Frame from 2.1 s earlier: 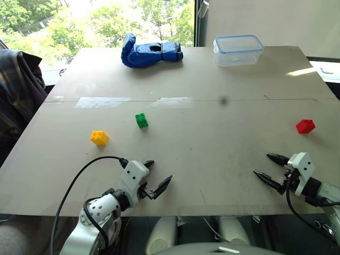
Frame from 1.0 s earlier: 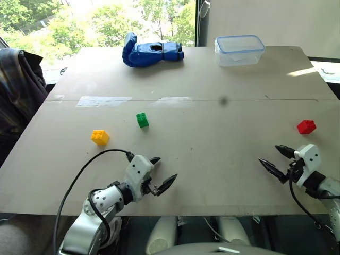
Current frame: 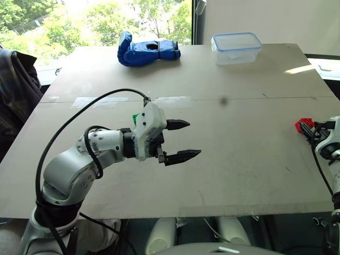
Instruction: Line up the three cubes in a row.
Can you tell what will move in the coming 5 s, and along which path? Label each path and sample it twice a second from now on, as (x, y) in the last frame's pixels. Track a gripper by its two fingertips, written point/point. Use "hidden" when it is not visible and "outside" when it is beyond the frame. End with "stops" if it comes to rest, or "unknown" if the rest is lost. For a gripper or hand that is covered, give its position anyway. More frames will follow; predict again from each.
red cube: (304, 125) (291, 129) (248, 142) (236, 146) (231, 148) (230, 149) (232, 148) (231, 148) (228, 150) stops
left gripper: (190, 124)/(201, 151) (189, 126)/(199, 153) (183, 135)/(192, 162) (181, 142)/(189, 168) (180, 142)/(189, 168) (180, 142)/(188, 168) (182, 142)/(190, 168) (182, 143)/(190, 169) (181, 144)/(189, 170) (178, 145)/(186, 169) (164, 141)/(176, 160)
right gripper: (314, 122)/(300, 122) (298, 125)/(286, 127) (254, 137)/(242, 141) (242, 142)/(229, 145) (240, 143)/(220, 148) (240, 142)/(219, 148) (241, 141)/(224, 154) (237, 145)/(224, 161) (234, 150)/(222, 167) (233, 153)/(222, 171) (241, 144)/(230, 163)

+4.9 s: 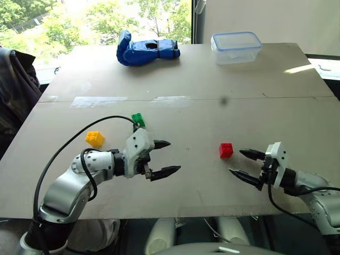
green cube: (138, 121) (140, 120) (142, 119) (157, 124) (176, 130) (195, 143) (199, 148) (201, 150) stops
left gripper: (171, 143)/(181, 166) (134, 133)/(156, 136) (131, 125)/(154, 125) (149, 126)/(166, 129) (170, 130)/(181, 136) (192, 139)/(196, 150) (197, 143)/(198, 154) (198, 145)/(200, 157) stops
right gripper: (239, 150)/(228, 169) (249, 117)/(239, 141) (233, 116)/(223, 140) (234, 117)/(226, 143) (237, 122)/(230, 147) (245, 130)/(238, 154) (256, 134)/(249, 163) stops

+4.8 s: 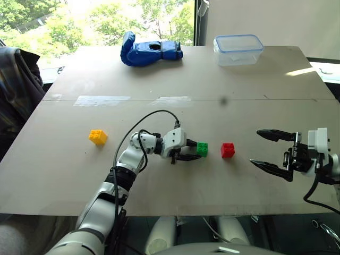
yellow cube: (98, 137) (98, 137) (98, 136) (99, 136) (99, 135) (99, 135) (99, 135) (95, 134) (116, 131) (176, 145) (179, 149)
left gripper: (199, 145)/(202, 157) (198, 142)/(201, 159) (179, 139)/(187, 152) (159, 135)/(173, 146) (120, 131)/(140, 133) (107, 136)/(128, 136) (94, 140)/(115, 139) (89, 138)/(104, 136) (110, 133)/(122, 134) (173, 141)/(177, 151) (176, 143)/(178, 155)
right gripper: (256, 132)/(250, 160) (257, 133)/(250, 160) (252, 131)/(246, 159) (248, 129)/(242, 157) (237, 125)/(231, 153) (224, 121)/(217, 149) (210, 117)/(202, 144) (210, 118)/(202, 144) (220, 119)/(213, 146) (231, 122)/(225, 149) (233, 125)/(226, 152)

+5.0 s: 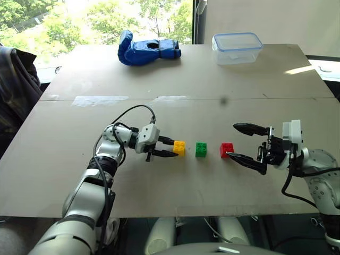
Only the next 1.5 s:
left gripper: (176, 143)/(178, 155) (167, 145)/(168, 162) (158, 147)/(158, 168) (150, 151)/(153, 175)
right gripper: (233, 125)/(226, 152) (241, 130)/(234, 155) (249, 134)/(242, 158) (258, 140)/(251, 163)

